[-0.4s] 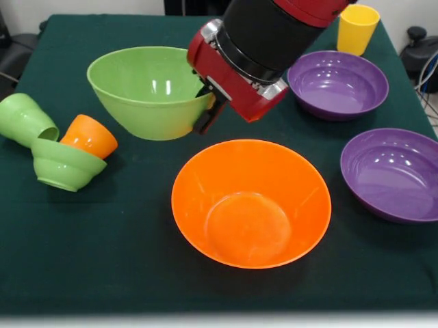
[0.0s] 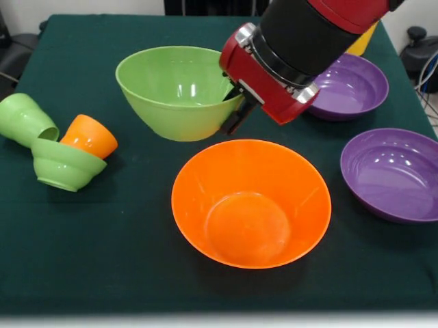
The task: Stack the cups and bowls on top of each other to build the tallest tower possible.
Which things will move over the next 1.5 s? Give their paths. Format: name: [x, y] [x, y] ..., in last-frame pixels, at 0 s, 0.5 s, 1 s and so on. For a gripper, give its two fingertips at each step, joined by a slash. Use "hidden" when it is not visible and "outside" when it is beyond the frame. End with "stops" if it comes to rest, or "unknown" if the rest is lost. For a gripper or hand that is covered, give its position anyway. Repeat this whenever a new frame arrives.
large green bowl: [181, 92] [215, 105] [220, 107] [190, 88]
robot gripper: [216, 109]/[227, 132] [250, 122]/[261, 143] [257, 122]/[266, 145] [228, 98]/[239, 125]

